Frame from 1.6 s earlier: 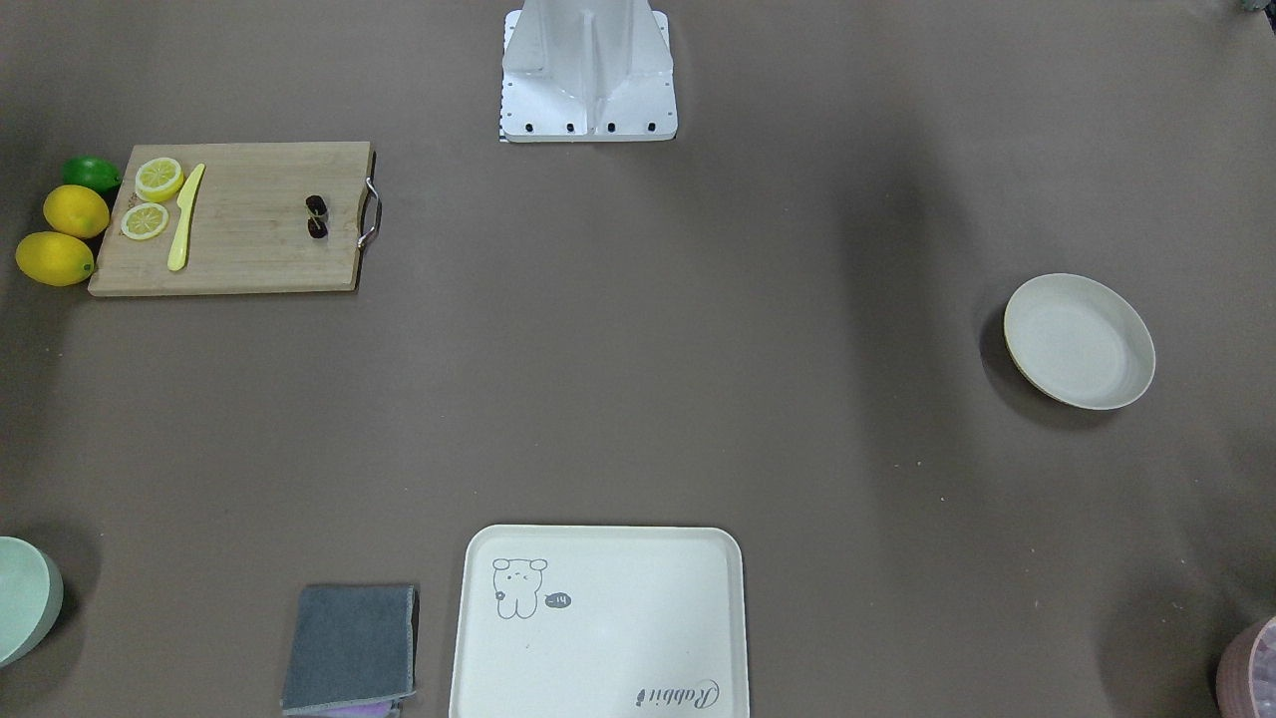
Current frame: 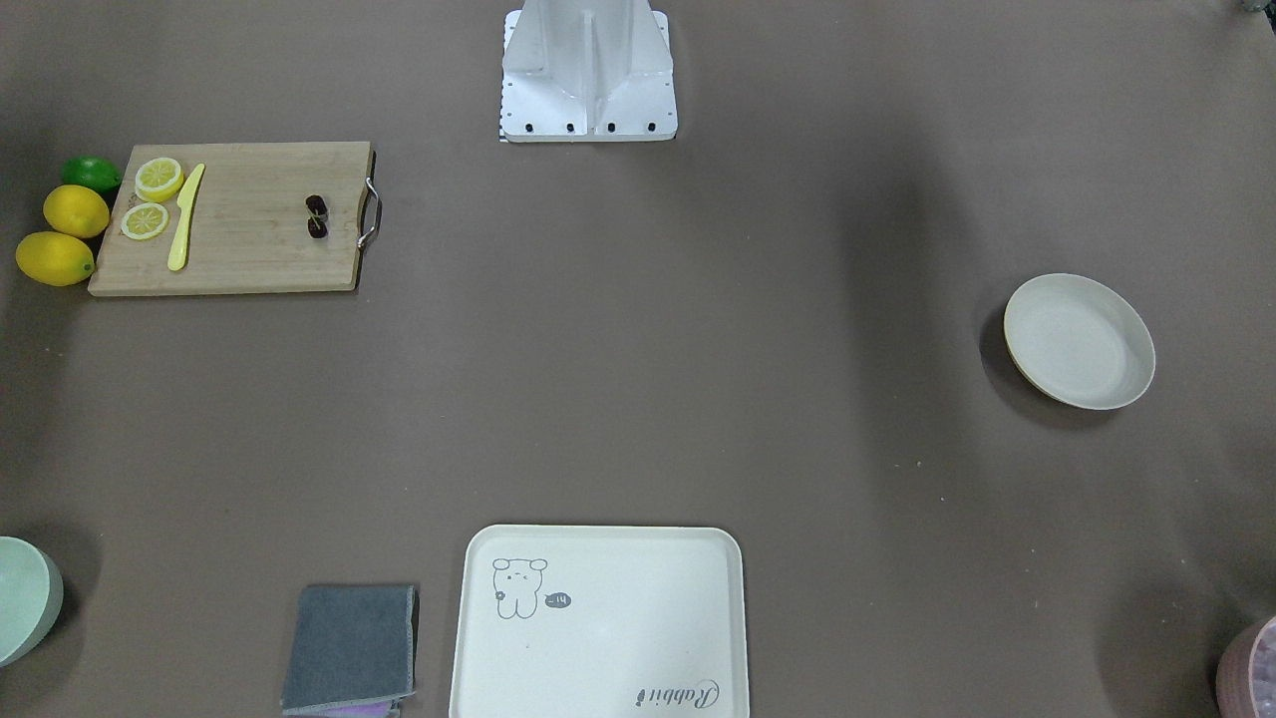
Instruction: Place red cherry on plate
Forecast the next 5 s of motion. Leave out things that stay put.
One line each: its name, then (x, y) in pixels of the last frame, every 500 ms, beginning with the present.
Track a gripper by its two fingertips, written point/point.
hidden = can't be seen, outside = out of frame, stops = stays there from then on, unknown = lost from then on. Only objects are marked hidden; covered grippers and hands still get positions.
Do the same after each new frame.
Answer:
robot's left gripper: outside outside outside outside outside outside outside (1241, 360)/(1165, 347) (1213, 379)/(1145, 368) (1198, 374)/(1133, 363) (1180, 370)/(1117, 359)

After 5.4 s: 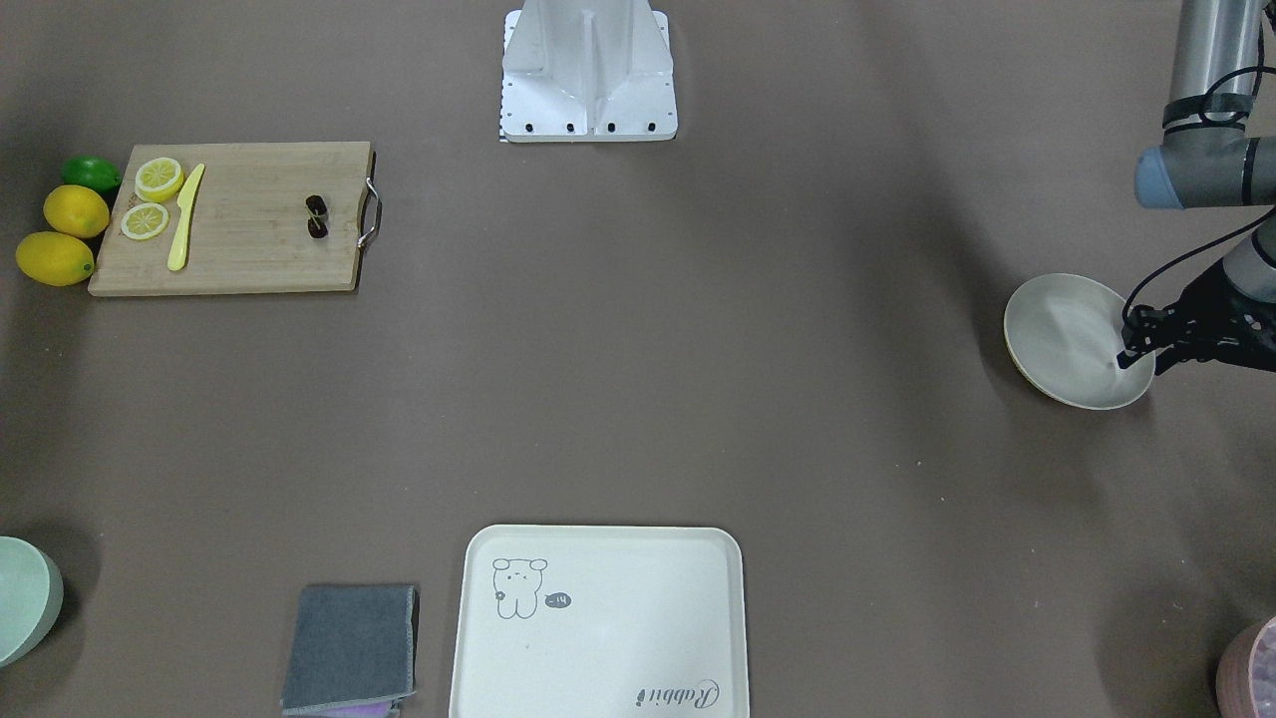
round cream plate: (1079, 341) (1077, 345) (1078, 359) (951, 362) (780, 362) (609, 361) (590, 358) (583, 354) stops
robot's left gripper: (1157, 370)/(1116, 362) (1143, 366)/(1135, 364) (1154, 363)/(1151, 362) (1074, 403)/(1072, 403) (823, 386)/(820, 386) (663, 344)/(660, 344) (652, 336)/(649, 336) (670, 327)/(641, 328) (730, 341)/(666, 339) (789, 369)/(719, 361) (804, 364)/(733, 356)
robot's right gripper: outside outside outside outside outside outside outside (15, 253)/outside (215, 238)/(147, 240) (337, 194)/(274, 198) (353, 194)/(289, 199)

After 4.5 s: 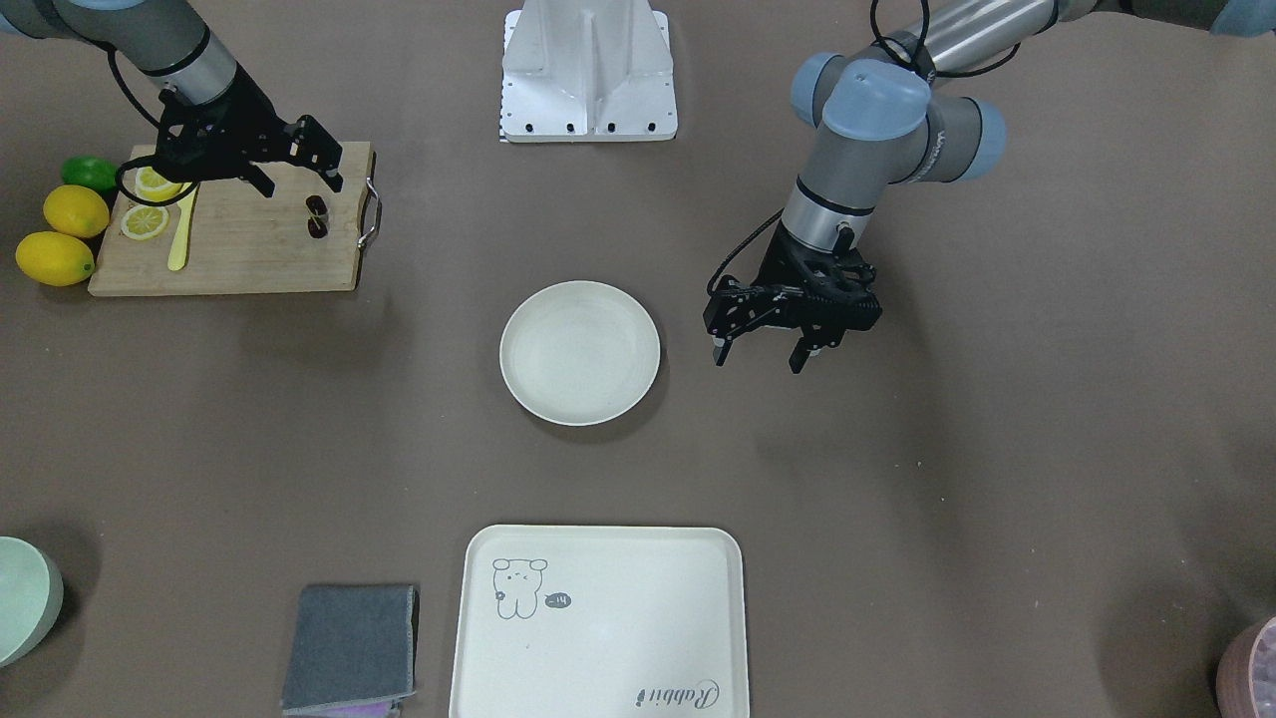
dark red cherry pair: (317, 215) (317, 215) (317, 215) (317, 215) (335, 218) (388, 225) (473, 254) (537, 285) (566, 307) (596, 329) (596, 329)
robot's left gripper: (789, 369)/(719, 361) (804, 364)/(733, 356) (805, 365)/(735, 357) (807, 365)/(738, 358) (804, 365)/(734, 357) (834, 379)/(762, 372) (944, 402)/(871, 403) (1043, 399)/(967, 399) (1069, 397)/(993, 398) (1075, 394)/(1000, 394) (1168, 379)/(1087, 375)
robot's right gripper: (338, 193)/(275, 198) (353, 194)/(289, 199) (348, 211)/(286, 217) (335, 227)/(305, 230) (314, 231)/(314, 232) (353, 232)/(352, 232) (503, 275)/(502, 275) (583, 335)/(582, 335) (600, 341)/(599, 341) (619, 335)/(584, 339) (545, 292)/(467, 294)

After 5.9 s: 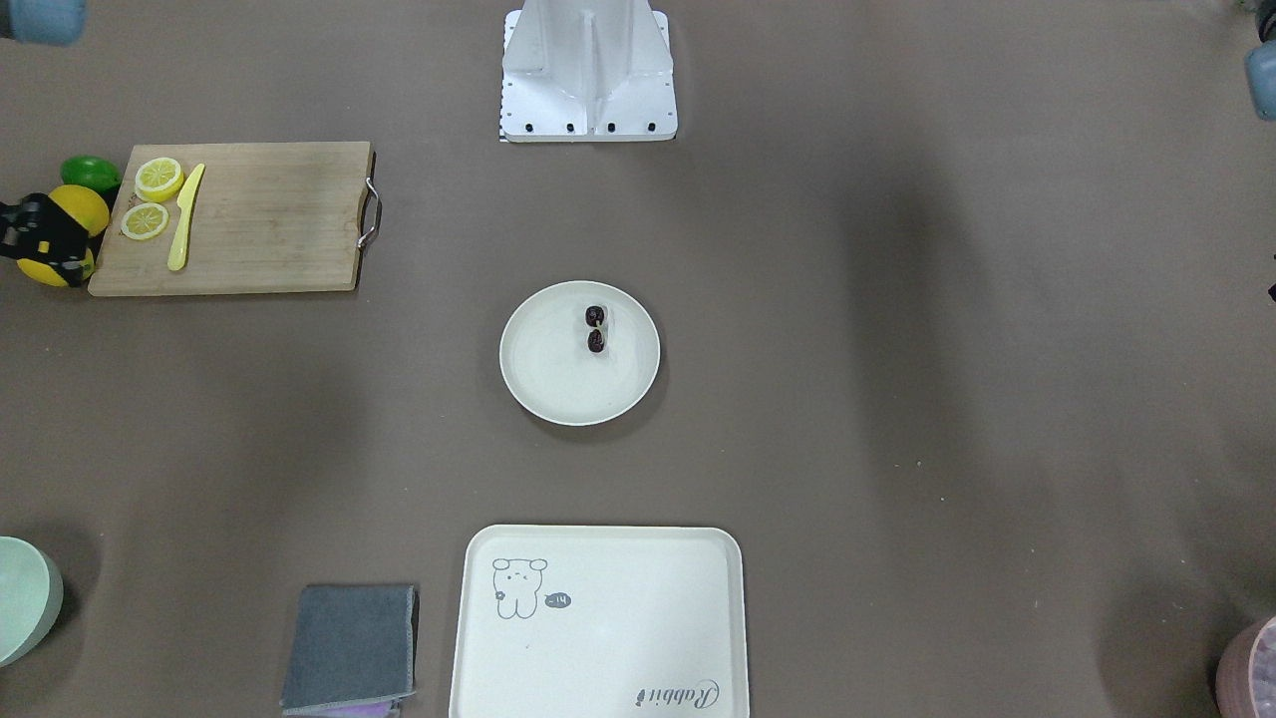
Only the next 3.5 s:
robot's right gripper: (81, 281)/outside outside outside outside stops

